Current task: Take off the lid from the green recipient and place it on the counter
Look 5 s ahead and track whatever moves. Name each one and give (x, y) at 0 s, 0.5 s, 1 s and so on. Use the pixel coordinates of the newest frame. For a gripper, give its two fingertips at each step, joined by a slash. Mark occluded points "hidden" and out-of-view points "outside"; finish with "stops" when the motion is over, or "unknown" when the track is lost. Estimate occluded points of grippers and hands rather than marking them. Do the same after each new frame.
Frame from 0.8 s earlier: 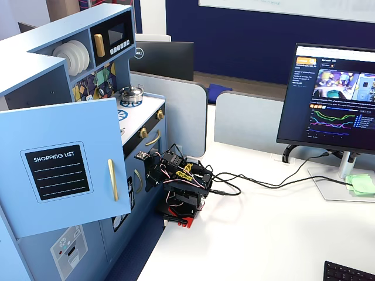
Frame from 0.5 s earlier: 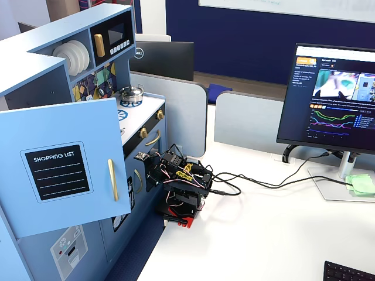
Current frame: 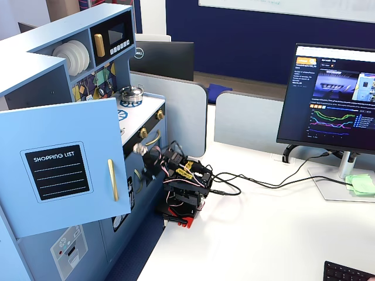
green plastic lid: hidden hidden hidden hidden hidden hidden hidden hidden (122, 107) (125, 112) (126, 115)
black robot gripper: (146, 187)/(148, 186) (130, 163)/(132, 159) (114, 139)/(116, 132) (105, 124)/(107, 117) (107, 122)/(108, 118) (109, 120)/(110, 118) (115, 117)/(116, 114) (121, 113)/(123, 111) (125, 111)/(128, 109) (125, 116)/(127, 114) (126, 119)/(131, 116)

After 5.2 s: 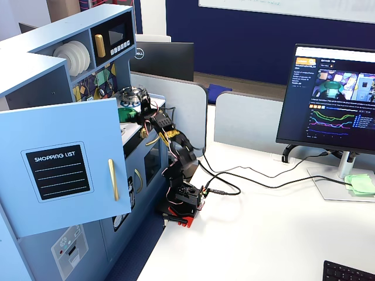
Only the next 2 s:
black robot gripper: (127, 120)/(134, 115) (146, 180)/(148, 179) (147, 190)/(149, 188) (147, 193)/(149, 192) (147, 193)/(149, 192)

